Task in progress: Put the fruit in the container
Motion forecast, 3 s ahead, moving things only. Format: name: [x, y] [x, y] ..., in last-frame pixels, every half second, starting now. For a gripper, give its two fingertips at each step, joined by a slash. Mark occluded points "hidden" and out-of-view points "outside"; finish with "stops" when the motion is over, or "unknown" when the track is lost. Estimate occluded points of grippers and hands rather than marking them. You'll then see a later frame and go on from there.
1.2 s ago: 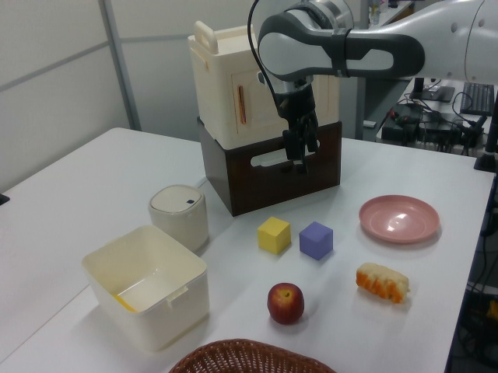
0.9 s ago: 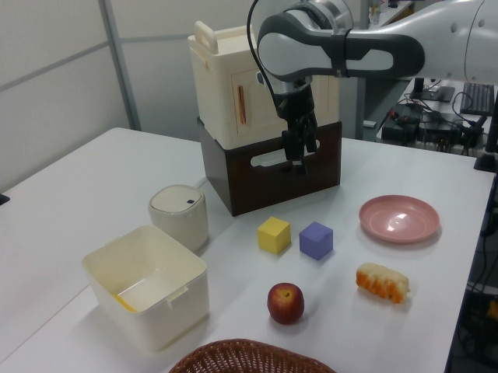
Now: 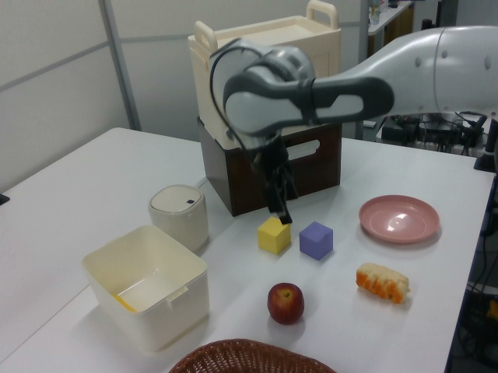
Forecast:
red apple: [286, 303] [286, 303] [286, 303] [285, 302] [276, 289] [230, 246] [181, 265]
gripper: [294, 198]/[288, 221] [293, 238]/[288, 264] [295, 271]/[289, 300] [283, 286]/[275, 317] [276, 277]/[269, 302] [244, 227]/[227, 247] [187, 209]/[153, 221]

